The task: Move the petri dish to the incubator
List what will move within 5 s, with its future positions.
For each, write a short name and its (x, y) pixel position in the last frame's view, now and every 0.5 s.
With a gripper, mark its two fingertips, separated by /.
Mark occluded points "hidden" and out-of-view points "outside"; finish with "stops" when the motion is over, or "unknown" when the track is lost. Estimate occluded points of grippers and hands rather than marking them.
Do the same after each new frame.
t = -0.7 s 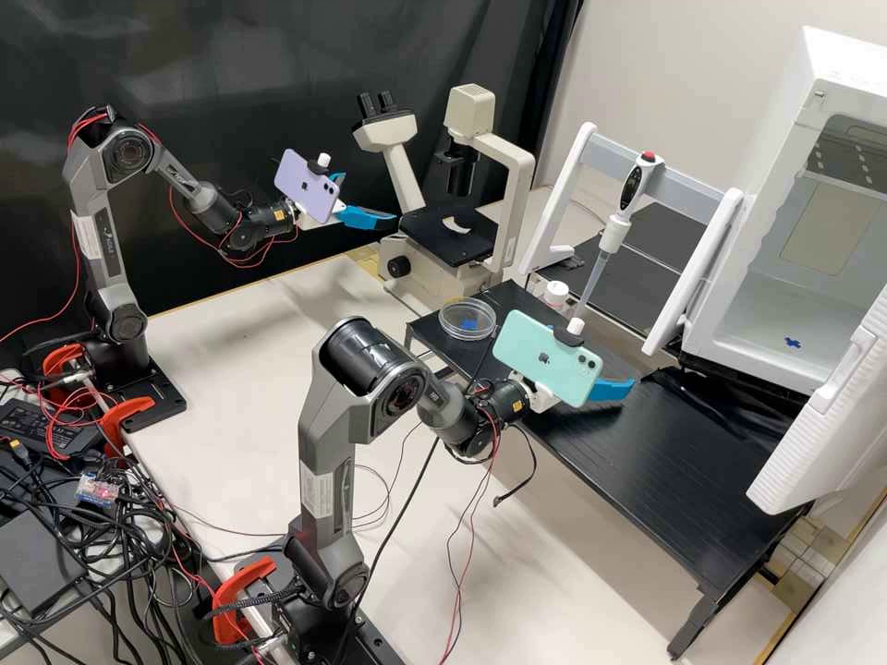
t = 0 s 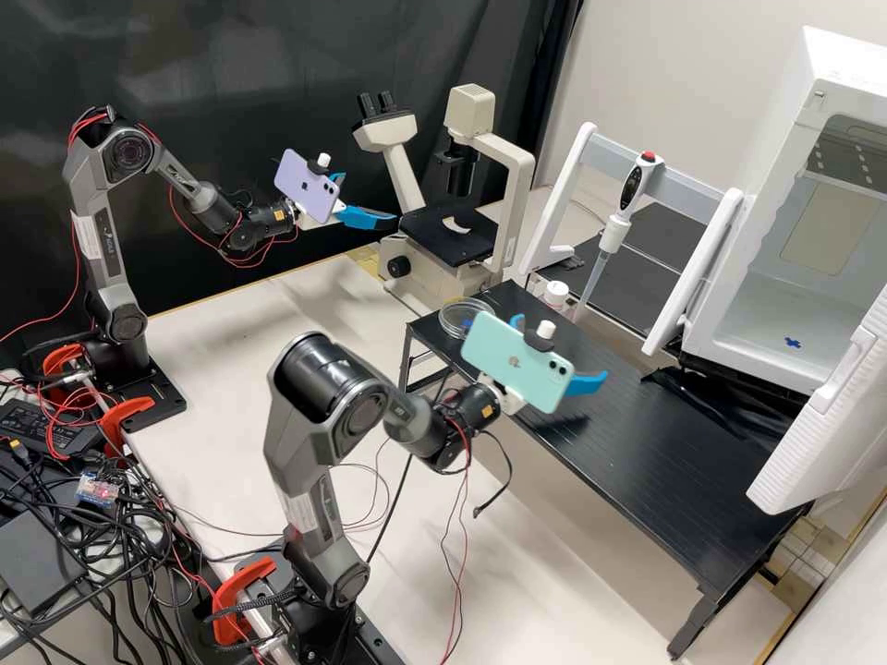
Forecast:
clear petri dish: (467, 319) (467, 319) (467, 319) (467, 319) (467, 319) (483, 327) (503, 338) (523, 349) (634, 360) (736, 371) (781, 365)
robot's right gripper: (594, 374)/(520, 323) (488, 324)/(405, 301) (502, 341)/(424, 314) (490, 337)/(441, 318) (486, 340)/(438, 320) (487, 339)/(438, 320) (487, 339)/(439, 320) (550, 367)/(502, 339) (669, 385)/(619, 345) (771, 395)/(721, 351) (831, 386)/(782, 344)

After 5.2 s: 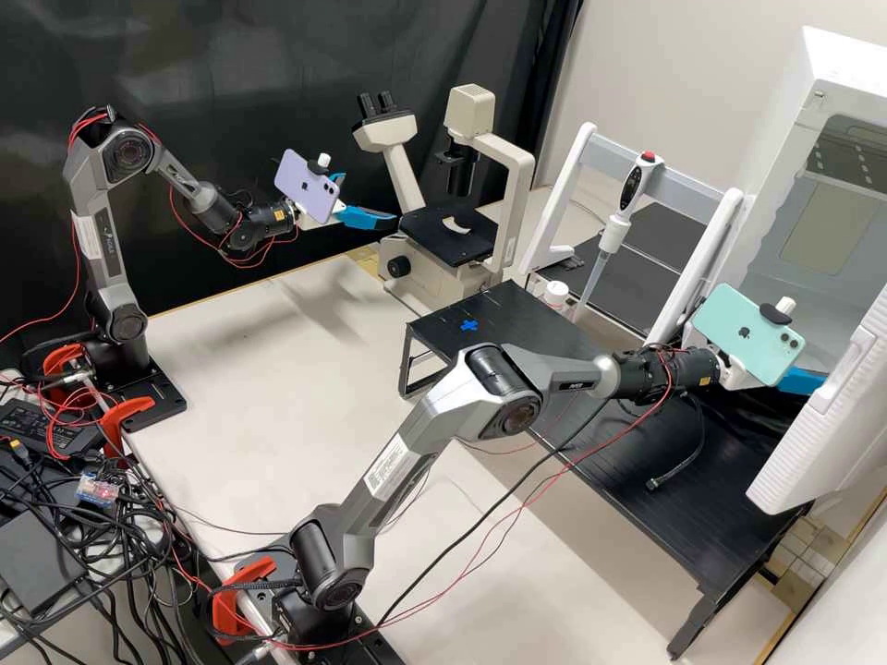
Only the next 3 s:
clear petri dish: (789, 357) (797, 346) (799, 342) stops
robot's right gripper: (832, 380)/(784, 340) (841, 383)/(795, 343) (825, 363)/(777, 323) (837, 378)/(757, 320) (838, 383)/(758, 326) (831, 413)/(750, 350) (758, 421)/(673, 358)

